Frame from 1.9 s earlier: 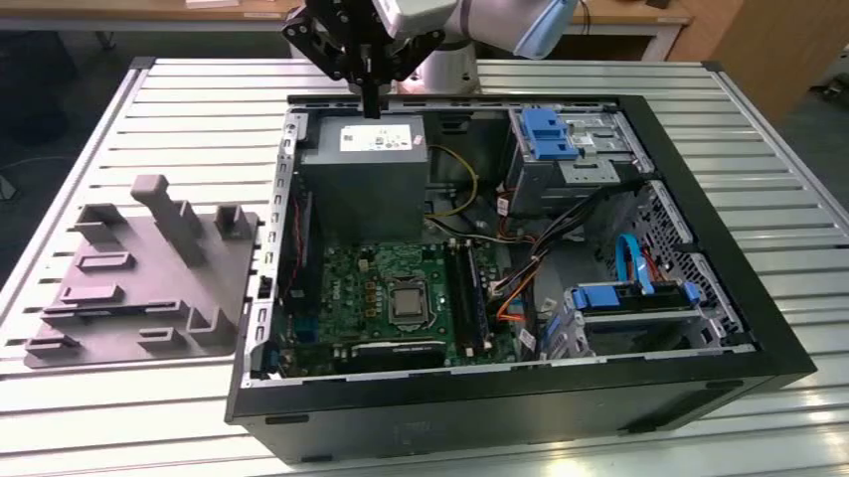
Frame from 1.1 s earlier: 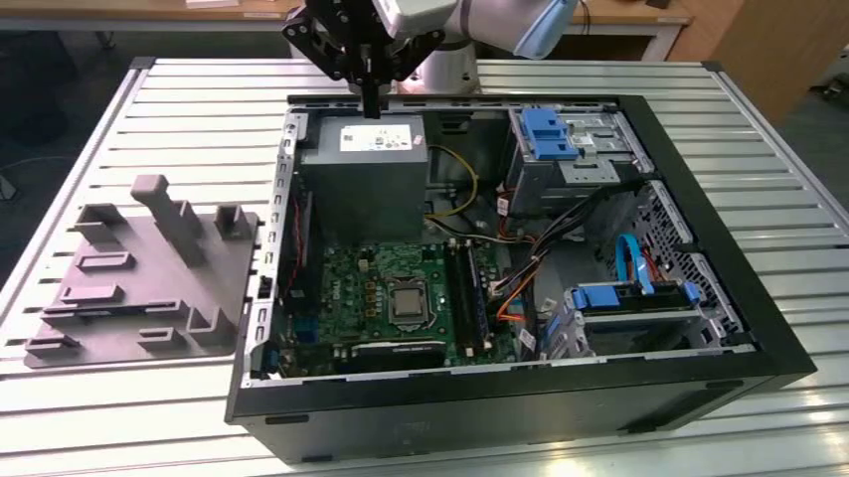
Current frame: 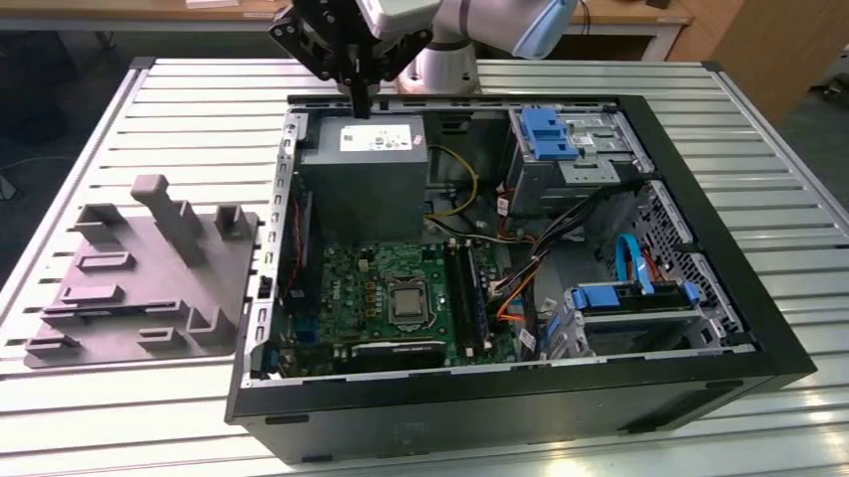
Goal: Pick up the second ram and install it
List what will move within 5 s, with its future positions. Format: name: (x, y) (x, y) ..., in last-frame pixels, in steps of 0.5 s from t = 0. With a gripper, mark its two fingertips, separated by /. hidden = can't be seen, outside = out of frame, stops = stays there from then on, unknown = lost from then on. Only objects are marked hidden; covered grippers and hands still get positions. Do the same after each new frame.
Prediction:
gripper: (365, 121)/(365, 121) (359, 121)/(359, 121) (355, 121)/(354, 121) (352, 121)/(351, 121) (345, 122)/(345, 122) (340, 122)/(340, 122) (334, 122)/(334, 122) (328, 123)/(327, 123) (320, 123)/(319, 123) (309, 124)/(309, 124) (298, 125)/(298, 125)

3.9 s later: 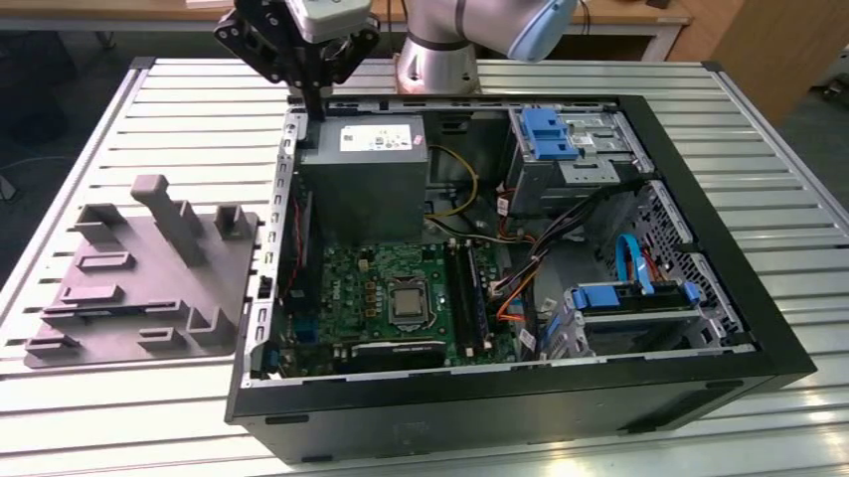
gripper: (321, 123)/(321, 123) (311, 124)/(311, 124) (300, 125)/(300, 125) (288, 125)/(288, 125) (276, 126)/(276, 126) (265, 127)/(265, 127) (254, 128)/(254, 128) (245, 129)/(245, 129) (235, 130)/(235, 130) (224, 131)/(224, 131) (214, 131)/(213, 131)

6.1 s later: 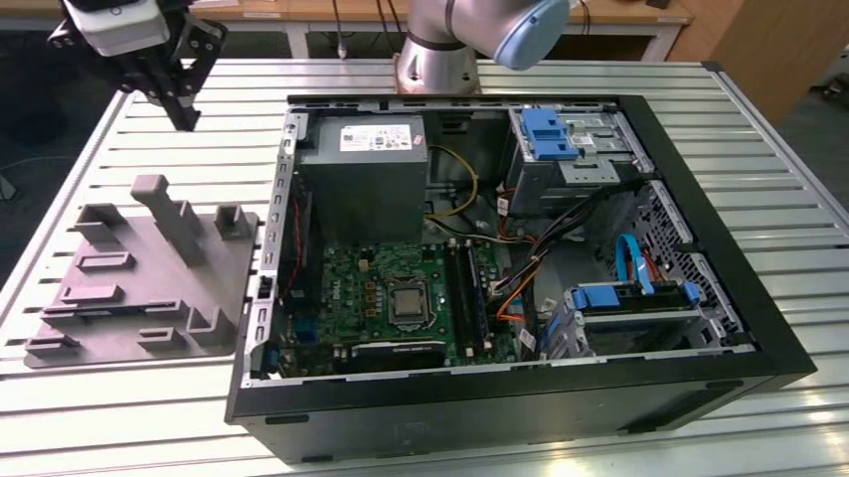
gripper: (192, 133)/(192, 133) (182, 134)/(182, 134) (170, 135)/(170, 135) (156, 136)/(156, 136) (142, 136)/(142, 136) (130, 138)/(129, 138) (117, 140)/(117, 140) (103, 142)/(102, 142) (92, 146)/(92, 146) (87, 152)/(87, 152) (84, 159)/(84, 159)

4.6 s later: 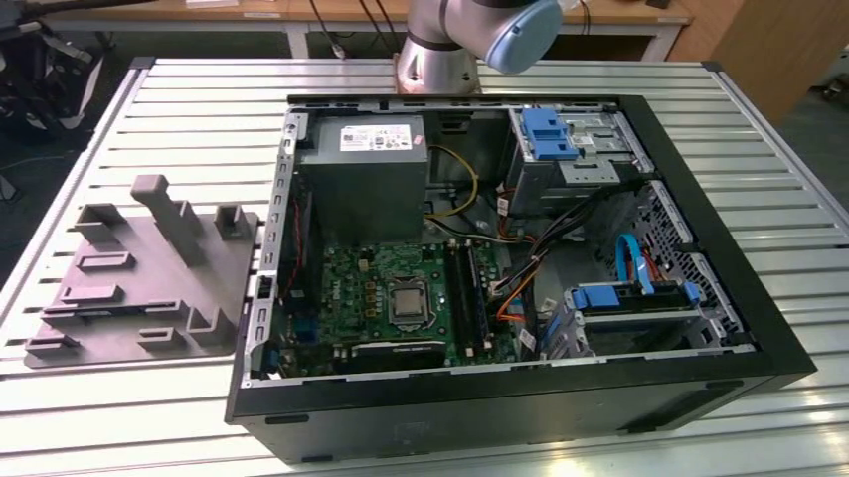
gripper: (86, 153)/(86, 153) (84, 161)/(83, 161) (81, 168)/(81, 168) (79, 176)/(79, 176) (77, 185)/(77, 185) (75, 193)/(75, 193) (74, 200)/(74, 200) (74, 207)/(73, 207) (73, 212)/(73, 212) (72, 219)/(71, 219) (71, 226)/(71, 226)

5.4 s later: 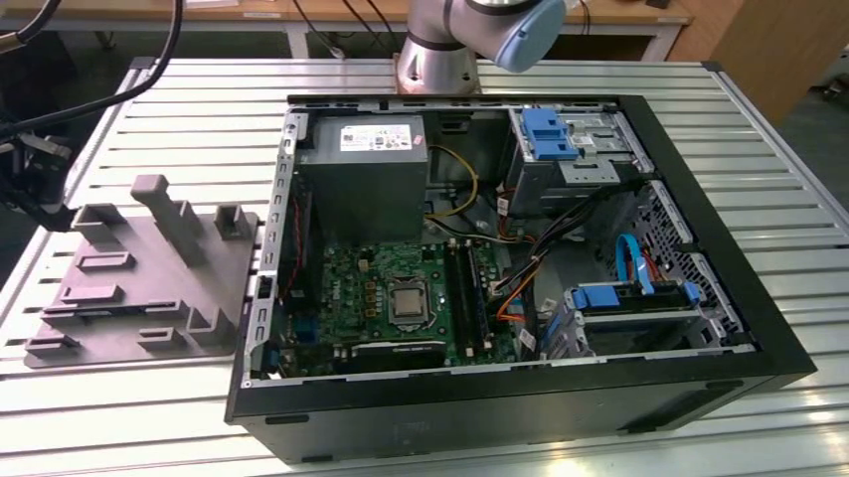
gripper: (70, 233)/(70, 233) (69, 242)/(69, 242) (68, 250)/(68, 250) stops

